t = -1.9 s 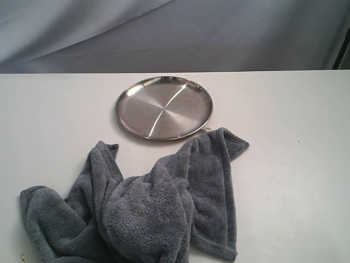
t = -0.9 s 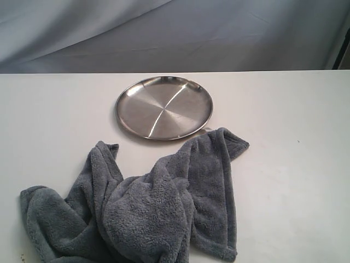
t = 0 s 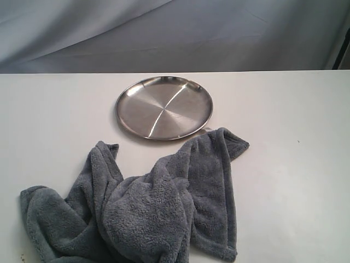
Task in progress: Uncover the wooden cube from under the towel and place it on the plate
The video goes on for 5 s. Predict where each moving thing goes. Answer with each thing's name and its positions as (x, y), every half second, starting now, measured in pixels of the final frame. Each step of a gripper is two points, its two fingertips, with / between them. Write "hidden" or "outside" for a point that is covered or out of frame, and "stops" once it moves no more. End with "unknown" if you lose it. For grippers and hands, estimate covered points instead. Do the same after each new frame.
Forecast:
robot's right gripper: outside (288, 28)/(288, 28) (197, 101)/(197, 101) (172, 162)/(172, 162) (134, 179)/(134, 179) (129, 131)/(129, 131) (206, 128)/(206, 128) (185, 189)/(185, 189) (134, 226)/(134, 226) (118, 227)/(128, 207) (90, 242)/(120, 175)

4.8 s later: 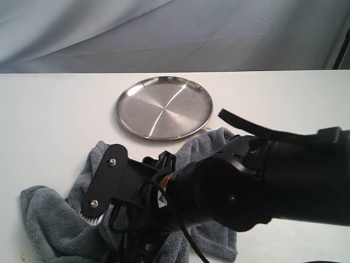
grey towel: (137, 204) (137, 204) (137, 204) (136, 205) (133, 204) (127, 195) (115, 163) (146, 120) (246, 103) (283, 133) (266, 152)
robot's right gripper: (108, 261)/(134, 191) (87, 246)/(115, 184) (95, 240)/(113, 200) (103, 222)/(105, 217) (94, 205)/(96, 200) (70, 146)/(74, 140) (53, 47)/(58, 42) outside outside (281, 25)/(286, 20) (242, 67)/(246, 64)

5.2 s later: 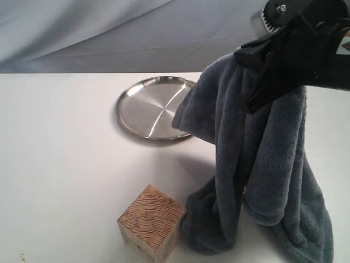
grey towel: (260, 160) (263, 153) (273, 164) (271, 180) (269, 193) (266, 196) (266, 195) (265, 195) (264, 194) (260, 190) (259, 189)
robot's right gripper: (241, 56)/(245, 52) (286, 38)/(291, 35) (278, 67)/(283, 65) (244, 133)/(256, 124) (229, 199)/(257, 173) (214, 203)/(241, 179) (217, 156)/(245, 137) (233, 145)/(235, 143) (211, 159)/(251, 137) (193, 121)/(242, 125) (226, 144)/(273, 126)

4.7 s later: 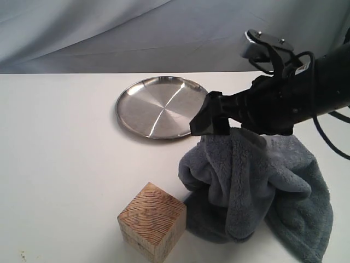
grey towel: (259, 189) (259, 189) (260, 194) (256, 189) (254, 195) (253, 197) (253, 197) (254, 197) (256, 197) (262, 195) (264, 194)
robot's right gripper: (193, 129)/(241, 130) (229, 124)/(280, 109) (216, 128)/(267, 122) (198, 136)/(245, 130) (249, 98)/(305, 76) (219, 149)/(266, 118) (162, 224)/(196, 168) (143, 254)/(177, 194) (231, 208)/(261, 163) (264, 146)/(314, 119) (201, 183)/(238, 137)

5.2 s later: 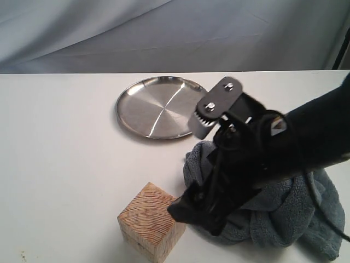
wooden cube: (153, 222) (153, 222) (153, 222) (153, 222) (153, 222) (160, 177) (170, 119) (173, 84) (166, 83) (172, 94) (173, 97)
robot's right gripper: (177, 209)/(212, 161) (144, 219)/(181, 175) (148, 196)/(150, 194) (134, 223)/(163, 188) (135, 245)/(171, 197) (141, 237)/(169, 200) (127, 156)/(160, 120) (157, 66)/(190, 43) (152, 88)/(175, 70) (161, 99)/(183, 83) (159, 99)/(182, 86)

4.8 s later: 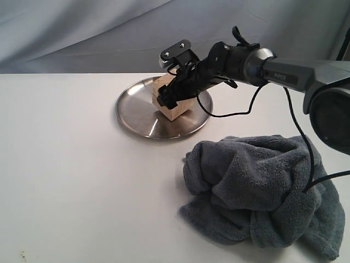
robot's right gripper: (161, 101)/(183, 87) (158, 99)/(181, 86) (157, 100)/(183, 86) (155, 98)/(184, 82) (154, 71)/(185, 51) (174, 38)/(186, 31) (245, 40)/(245, 40) outside outside outside outside

